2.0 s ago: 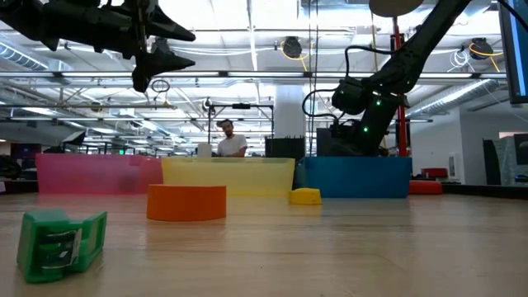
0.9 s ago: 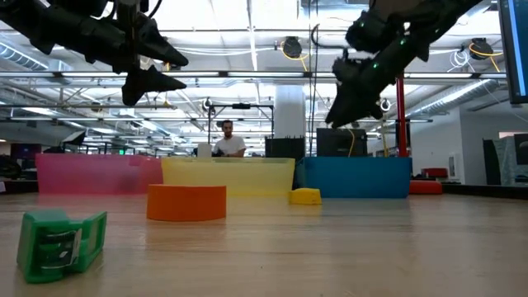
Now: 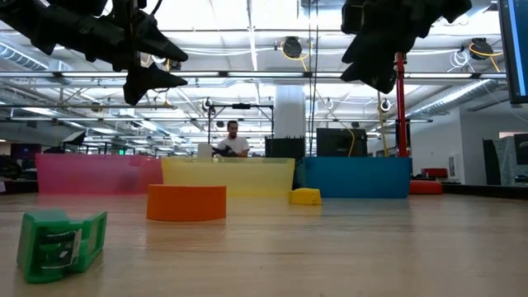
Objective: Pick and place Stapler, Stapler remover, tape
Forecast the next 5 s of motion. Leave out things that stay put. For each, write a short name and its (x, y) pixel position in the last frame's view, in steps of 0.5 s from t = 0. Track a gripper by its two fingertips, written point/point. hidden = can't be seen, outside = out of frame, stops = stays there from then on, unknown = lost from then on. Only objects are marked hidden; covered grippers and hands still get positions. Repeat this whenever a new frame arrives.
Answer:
red tape roll: hidden hidden hidden hidden hidden hidden hidden hidden hidden (457, 61) (355, 56)
robot's left gripper: (187, 82)/(189, 59) (185, 83)/(186, 59) (181, 92)/(181, 69) (181, 91)/(181, 69) (184, 86)/(184, 63) (186, 80)/(186, 56) (187, 81)/(187, 57) (187, 82)/(188, 59) (187, 82)/(188, 59) (191, 70)/(192, 44) (193, 64)/(193, 38)
robot's right gripper: (343, 62)/(343, 78) (477, 98)/(490, 109) outside outside outside outside outside outside outside (426, 37)/(429, 43) (329, 46)/(330, 50)

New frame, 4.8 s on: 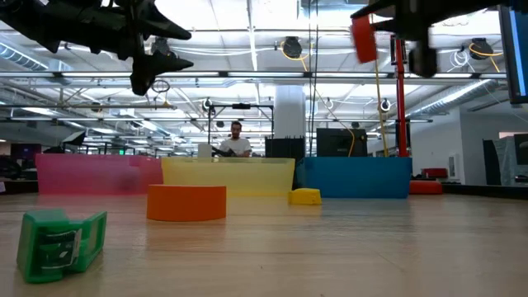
red tape roll: (364, 39) (342, 82) (332, 128) (337, 157) hidden hidden hidden hidden hidden hidden hidden
robot's left gripper: (193, 63)/(193, 37) (192, 69)/(192, 43) (189, 75)/(190, 50) (187, 79)/(188, 54) (188, 78)/(188, 54) (188, 78)/(188, 54) (183, 69)/(179, 43) (169, 61)/(161, 32) (153, 59)/(140, 27) (197, 64)/(195, 36) (218, 101)/(229, 85)
robot's right gripper: (348, 25)/(349, 30) (315, 76)/(317, 79) (317, 127)/(319, 128) (326, 168)/(328, 169) (321, 172)/(324, 173) (315, 168)/(325, 171) (299, 94)/(306, 99) (339, 47)/(342, 58) (384, 28)/(381, 44) (407, 31)/(400, 47) (418, 17)/(408, 35)

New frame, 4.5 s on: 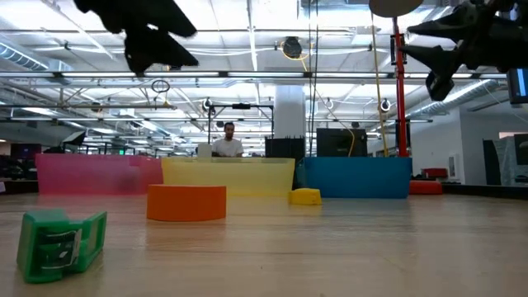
orange tape roll: (186, 203) (186, 203) (186, 203) (186, 203) (186, 203) (185, 202) (166, 202) (207, 156) (316, 36) (319, 69) (328, 66)
robot's left gripper: (197, 64)/(195, 36) (218, 101)/(229, 85) (183, 145)/(201, 132) (171, 155)/(194, 140) (166, 156)/(190, 144) (149, 205)/(175, 200) (150, 217)/(165, 216) (194, 182)/(200, 179) (311, 57)/(314, 52) (312, 73)/(315, 72) (318, 106)/(321, 105)
robot's right gripper: (407, 31)/(400, 47) (418, 17)/(408, 35) (418, 18)/(408, 35) (418, 19)/(408, 36) (418, 19)/(408, 36) (417, 22)/(408, 39) (417, 23)/(407, 40) (417, 23)/(407, 40) (417, 22)/(407, 39) (417, 20)/(407, 37) (410, 25)/(402, 41)

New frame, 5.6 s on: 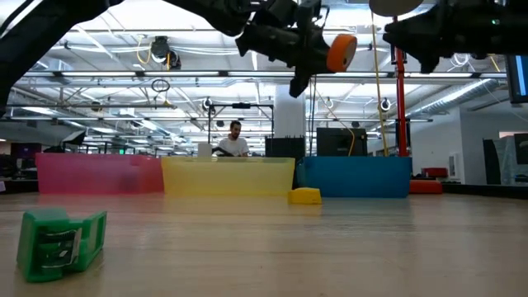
orange tape roll: (342, 53) (341, 38) (338, 15) (345, 10) (351, 8) (355, 13) (357, 29) (359, 42) (357, 51) (337, 58) (309, 99)
robot's left gripper: (343, 66)/(344, 62) (341, 54)/(342, 49) (342, 28)/(343, 23) (349, 21)/(350, 16) (356, 20)/(356, 14) (356, 34)/(358, 15) (329, 74)/(334, 42) (287, 125)/(303, 108) (268, 81)/(285, 62) (216, 64)/(225, 35) (170, 56)/(170, 28)
robot's right gripper: (383, 30)/(381, 38) (355, 7)/(357, 14) (351, 13)/(355, 21) (351, 7)/(355, 16) (347, 11)/(349, 18) (348, 12)/(348, 14) (348, 39)/(349, 42) (351, 53)/(351, 55) (352, 58)/(352, 60) (330, 66)/(331, 68) (310, 104)/(312, 105)

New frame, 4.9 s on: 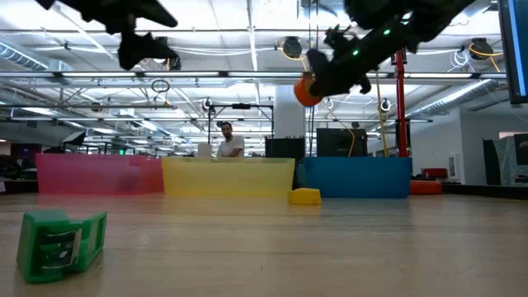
orange tape roll: (309, 92) (310, 131) (314, 150) (317, 162) hidden hidden hidden hidden (316, 159) hidden hidden
robot's left gripper: (177, 57)/(178, 28) (155, 61)/(152, 33) (153, 68)/(149, 40) (154, 69)/(150, 43) (154, 70)/(150, 43) (154, 70)/(150, 43) (153, 67)/(147, 39) (150, 69)/(143, 42) (150, 69)/(143, 41) (150, 68)/(143, 41) (148, 65)/(139, 35)
robot's right gripper: (309, 96)/(311, 96) (313, 135)/(316, 135) (321, 162)/(323, 162) (321, 166)/(324, 166) (318, 166)/(323, 167) (316, 165)/(325, 168) (311, 166)/(319, 170) (316, 163)/(325, 168) (320, 156)/(329, 160) (316, 152)/(328, 159) (314, 152)/(324, 158)

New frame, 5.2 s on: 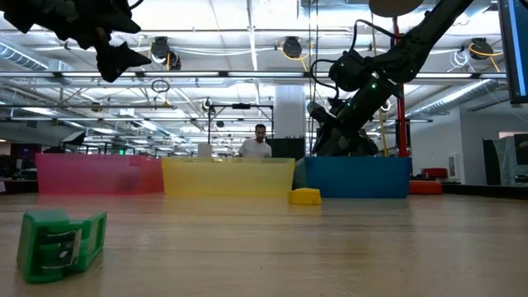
robot's right gripper: (314, 151)/(324, 158) (315, 155)/(325, 161) (313, 166)/(324, 172) (309, 161)/(319, 167) (309, 159)/(319, 165) (314, 164)/(322, 168) (313, 161)/(314, 162) (312, 161)/(322, 166) (304, 162)/(314, 169) (304, 167)/(310, 172) (310, 157)/(316, 160)

